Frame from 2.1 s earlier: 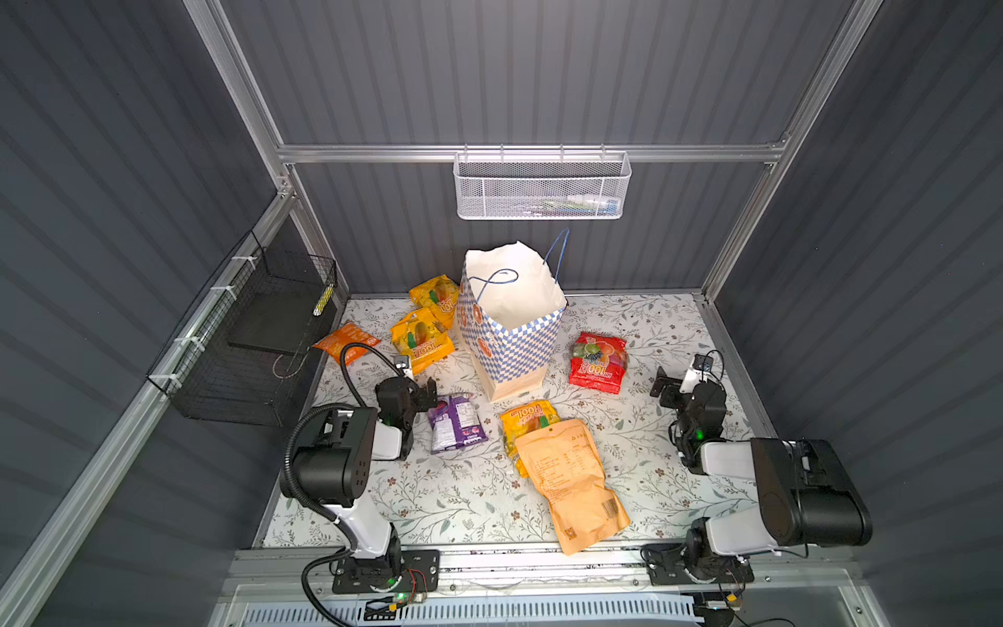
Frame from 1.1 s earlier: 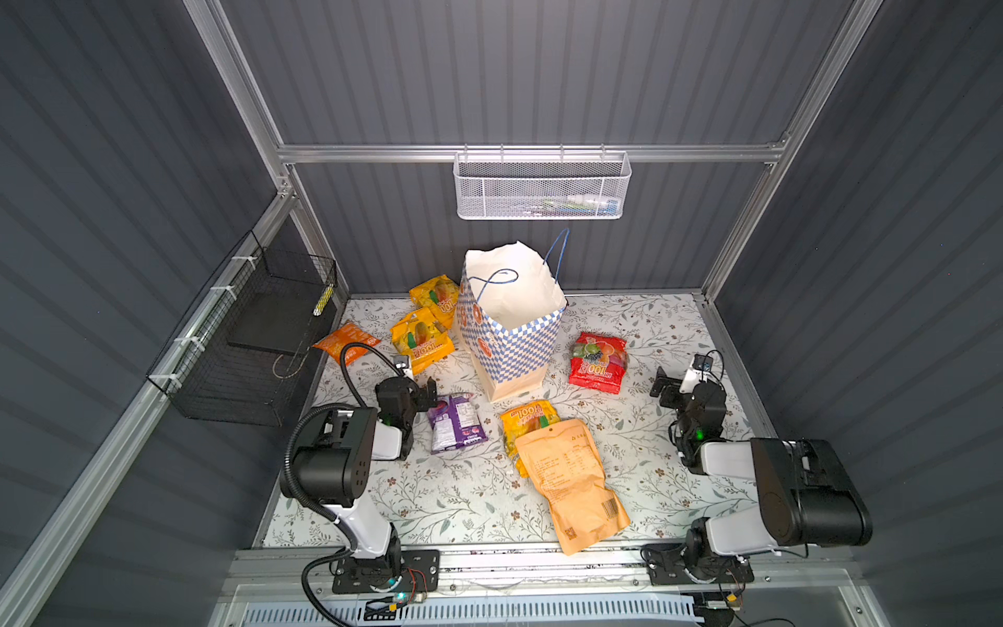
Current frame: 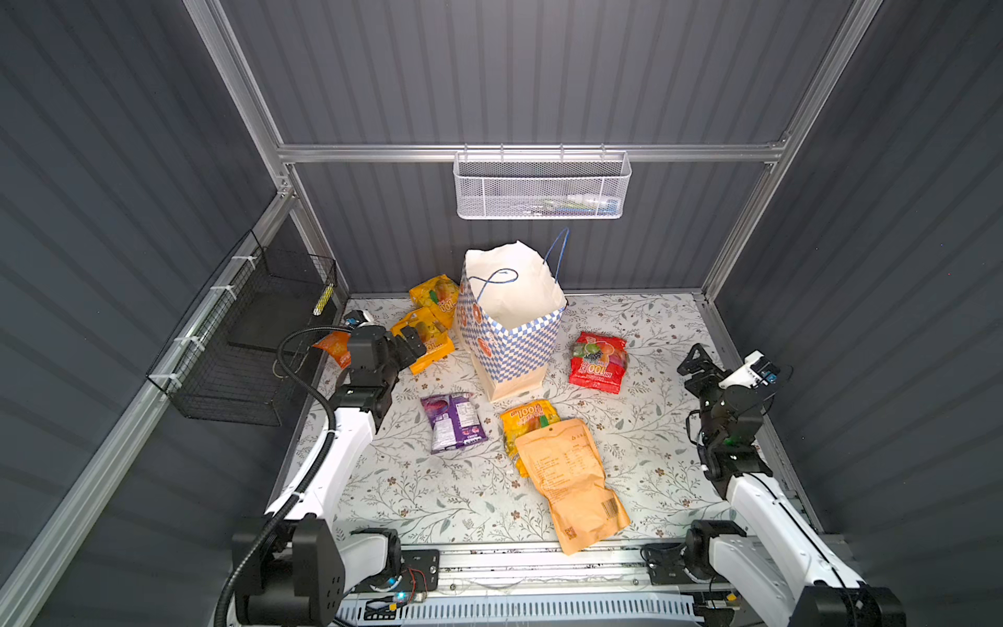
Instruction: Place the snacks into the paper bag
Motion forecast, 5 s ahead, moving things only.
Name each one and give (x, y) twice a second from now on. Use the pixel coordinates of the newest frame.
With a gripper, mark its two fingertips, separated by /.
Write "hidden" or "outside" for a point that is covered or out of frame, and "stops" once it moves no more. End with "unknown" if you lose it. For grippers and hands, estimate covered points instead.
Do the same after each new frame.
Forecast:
blue checkered paper bag: (511, 320) (511, 320) (511, 320) (512, 320) (511, 317) (508, 319) (500, 334) (492, 345) (491, 345) (507, 335) (511, 325)
red snack bag: (597, 362) (597, 362) (597, 362) (597, 362) (597, 362) (597, 362) (597, 362) (597, 362) (597, 362) (616, 348) (637, 314)
left gripper: (411, 328)/(423, 351) (512, 279)/(516, 310) (542, 279)/(553, 292) (524, 252)/(534, 262) (503, 242)/(511, 248) (482, 237)/(488, 241) (467, 242)/(471, 249) (460, 266)/(464, 271) (456, 270)/(461, 274) (469, 253)/(473, 258) (475, 249)/(479, 254)
right gripper: (679, 370)/(697, 345) (666, 367)/(679, 345) (663, 371)/(674, 351) (663, 373)/(674, 352) (651, 370)/(666, 349) (633, 365)/(650, 345) (609, 361)/(624, 344) (602, 369)/(617, 352) (607, 370)/(619, 356) (623, 351)/(630, 343) (642, 321)/(647, 313)

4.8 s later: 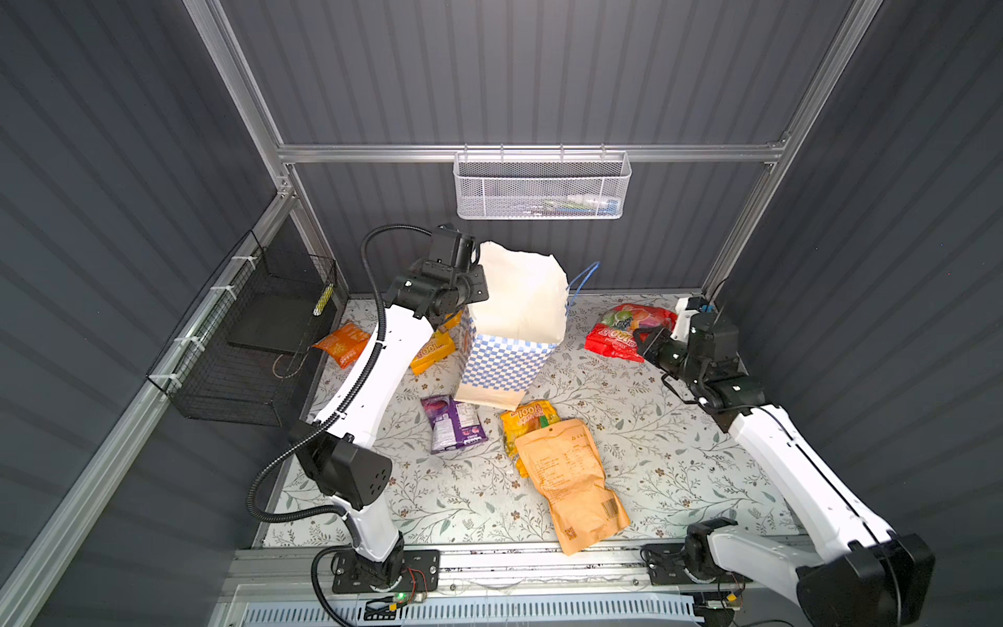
red snack bag: (630, 332) (647, 287) (558, 285) (519, 298) (509, 313) (510, 334) (512, 345) stops
right gripper: (635, 337)/(639, 329) (652, 296)/(658, 290) (564, 290)/(569, 284) (525, 299)/(529, 292) (507, 312)/(513, 303) (493, 304)/(505, 312) (502, 302)/(522, 329) (576, 382)/(595, 415) (582, 453)/(600, 480) (567, 467)/(582, 490) (569, 461)/(579, 477)

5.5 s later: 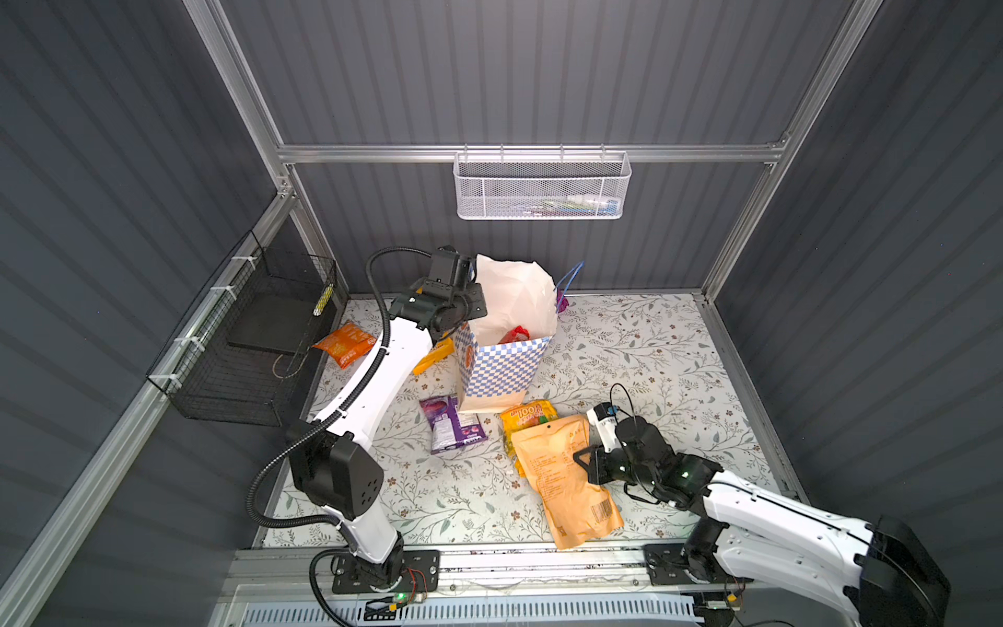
large tan pouch: (567, 480) (581, 458) (597, 424) (609, 362) (554, 282) (535, 293) (523, 307) (510, 318) (499, 336) stops
right gripper: (574, 455)/(580, 462) (589, 436)/(595, 441) (609, 405)/(613, 408) (628, 345)/(631, 351) (570, 265)/(573, 272) (546, 277)/(546, 288) (533, 289)/(531, 303) (508, 292)/(508, 307) (495, 298)/(496, 318) (500, 289)/(512, 317) (544, 351)/(561, 382)

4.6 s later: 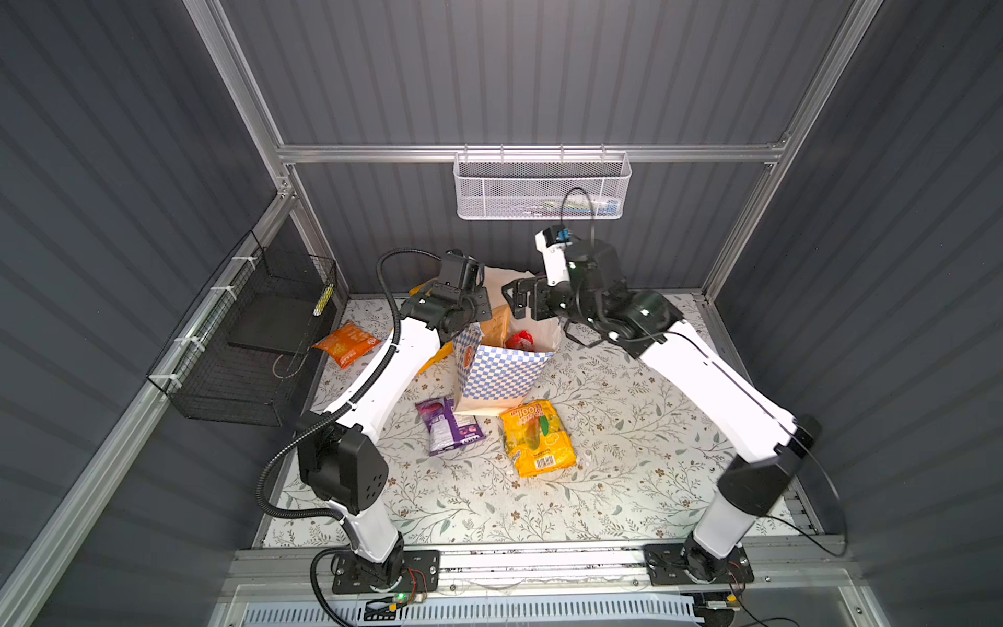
yellow snack bag: (536, 437) (536, 437) (536, 437) (535, 437) (534, 437) (536, 439) (550, 433) (578, 409) (583, 368) (544, 314) (517, 311)
right gripper: (501, 287)/(517, 317) (555, 367)/(572, 398) (554, 410)/(569, 436) (549, 433)/(561, 453) (545, 438)/(552, 450) (548, 439)/(552, 446) (562, 431)/(565, 437) (589, 411)/(593, 417) (594, 370)/(597, 376) (551, 314)/(555, 320) (520, 307)/(523, 313)

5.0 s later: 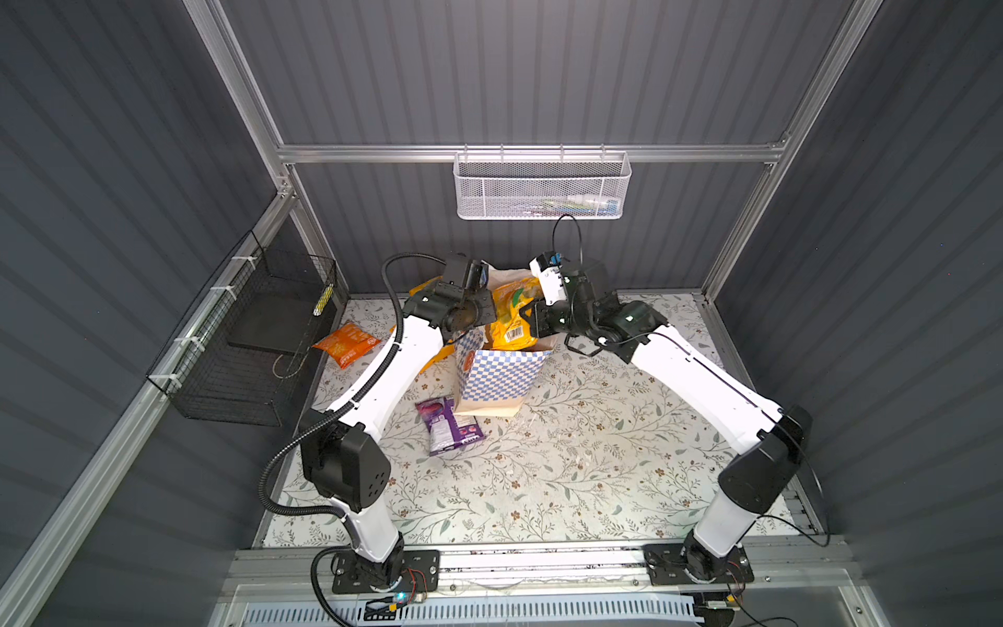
yellow snack bag: (516, 313) (503, 340) (500, 350) stops
right gripper: (519, 309)/(522, 315) (498, 339)/(503, 346) (487, 348)/(501, 362) (484, 350)/(509, 364) (542, 339)/(559, 370) (580, 331)/(585, 359) (569, 323)/(570, 346) (568, 308)/(571, 327) (570, 299)/(573, 318) (564, 295)/(567, 312) (561, 297)/(565, 307)

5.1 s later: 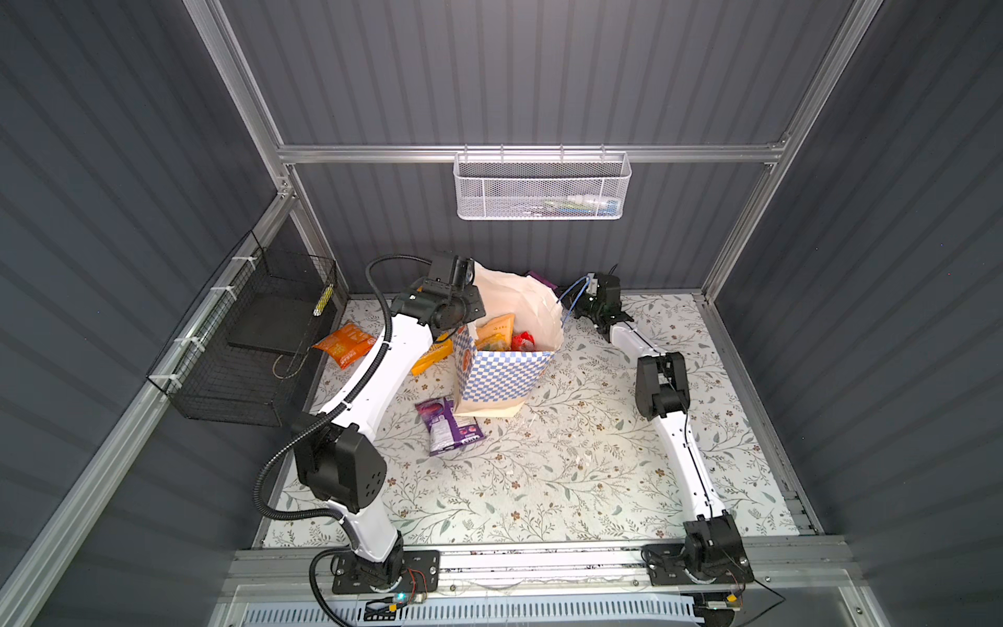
magenta grape snack bag: (547, 299) (564, 315) (588, 340) (602, 332) (608, 321) (570, 303) (520, 311) (511, 316) stops
right gripper: (561, 298)/(564, 306) (585, 304)/(588, 310) (603, 320)/(607, 326) (616, 307)/(620, 313) (620, 291)/(623, 297) (581, 270)/(584, 276) (527, 279)/(530, 285) (512, 284)/(516, 291) (498, 288)/(504, 298) (501, 275)/(514, 295) (563, 229)/(575, 259)

